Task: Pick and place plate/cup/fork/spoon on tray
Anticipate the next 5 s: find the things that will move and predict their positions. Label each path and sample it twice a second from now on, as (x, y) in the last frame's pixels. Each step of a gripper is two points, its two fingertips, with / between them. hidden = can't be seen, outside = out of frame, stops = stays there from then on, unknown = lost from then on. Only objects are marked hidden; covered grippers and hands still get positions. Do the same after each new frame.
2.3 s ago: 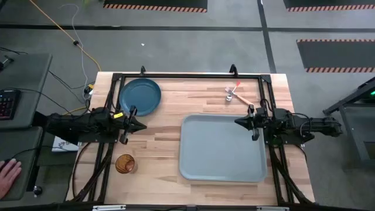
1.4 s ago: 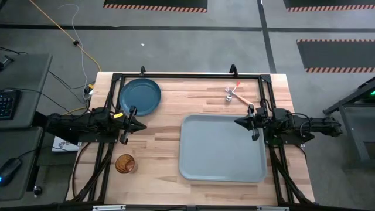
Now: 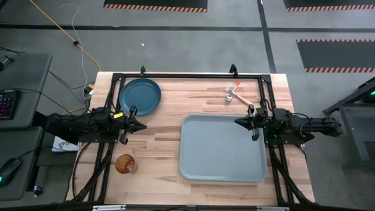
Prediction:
robot's right gripper: (234, 121)/(234, 121) (234, 121)/(234, 121) (234, 121)/(234, 121) (234, 121)/(234, 121) (235, 121)/(235, 120) (249, 91)/(249, 90) (233, 82)/(239, 83) (230, 97)/(236, 101) (222, 97)/(227, 102) (225, 94)/(229, 99) (224, 91)/(229, 97)

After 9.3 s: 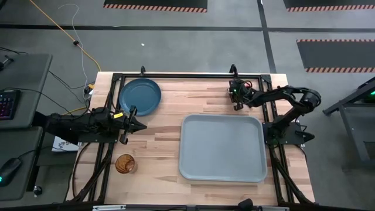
small spoon with red handle: (238, 89) (237, 88) (235, 86) (227, 83) (217, 94) (232, 142) (246, 157) (251, 153) (255, 153) (253, 153) (251, 153)
robot's right gripper: (229, 90)/(230, 94) (228, 90)/(229, 94) (229, 93)/(229, 94) (225, 90)/(225, 90) (217, 102)/(217, 102) (248, 145)/(248, 145) (251, 144)/(251, 144) stops

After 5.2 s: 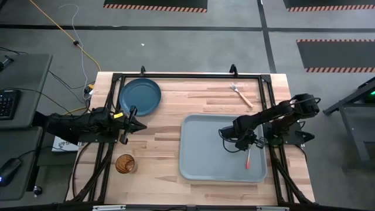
robot's right gripper: (250, 141)/(250, 141) (250, 142)/(247, 140) (242, 143)/(238, 140) (241, 164)/(241, 164) (241, 166)/(241, 166) (240, 166)/(240, 166) (244, 165)/(244, 165) (248, 166)/(248, 166) (242, 166)/(242, 166) (246, 166)/(246, 166) (247, 167)/(247, 167)

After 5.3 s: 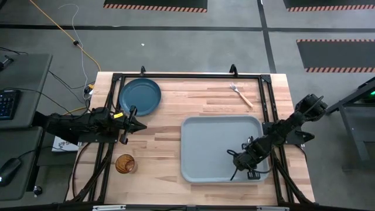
fork with peach handle: (241, 96) (241, 96) (241, 96) (241, 96) (241, 96) (241, 96) (241, 96) (241, 96) (245, 94) (245, 112) (243, 135)
robot's right gripper: (247, 167)/(247, 167) (245, 167)/(245, 167) (227, 130)/(227, 130) (238, 104)/(244, 102) (243, 102)/(250, 98) (244, 100)/(249, 98) (243, 102)/(248, 100) (244, 105)/(248, 103) (246, 102)/(247, 102) (239, 128)/(240, 128) (241, 164)/(242, 164)

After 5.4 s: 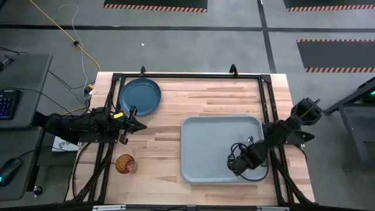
robot's left gripper: (146, 127)/(146, 127) (146, 127)/(146, 127) (146, 127)/(146, 127) (146, 127)/(146, 127) (146, 127)/(146, 127) (146, 127)/(146, 127) (140, 111)/(140, 111) (139, 93)/(139, 93) (154, 100)/(154, 100) (154, 99)/(155, 100) (152, 106)/(158, 110)
robot's right gripper: (244, 164)/(245, 164) (242, 165)/(245, 165) (243, 166)/(247, 166) (241, 165)/(247, 165) (209, 118)/(214, 117) (185, 86)/(186, 84) (183, 91)/(182, 89) (183, 89)/(183, 87) (182, 93)/(182, 91) (182, 96)/(181, 94) (182, 96)/(181, 93)

